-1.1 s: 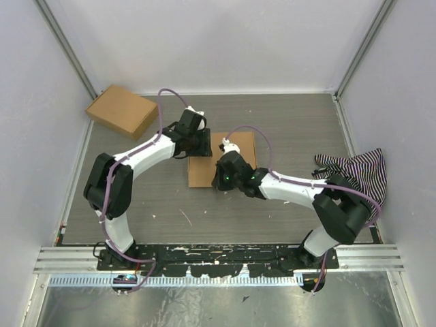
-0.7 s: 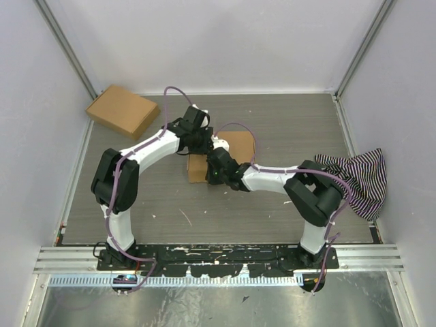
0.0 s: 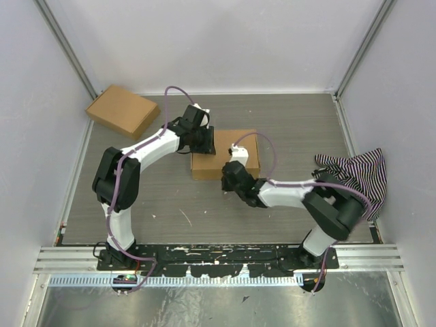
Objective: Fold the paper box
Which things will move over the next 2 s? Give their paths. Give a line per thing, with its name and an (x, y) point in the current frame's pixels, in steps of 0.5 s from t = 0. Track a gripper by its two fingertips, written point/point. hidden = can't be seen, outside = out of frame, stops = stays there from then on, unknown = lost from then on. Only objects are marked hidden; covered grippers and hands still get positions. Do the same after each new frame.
robot's left gripper: (207, 153)/(215, 153) (216, 152)/(224, 152) (222, 155)/(229, 156) (211, 141)/(226, 143) (168, 169)/(191, 168)
robot's right gripper: (223, 178)/(223, 178) (250, 182)/(250, 182) (246, 176)/(246, 176) (243, 161)/(259, 162) (248, 157)/(273, 158)

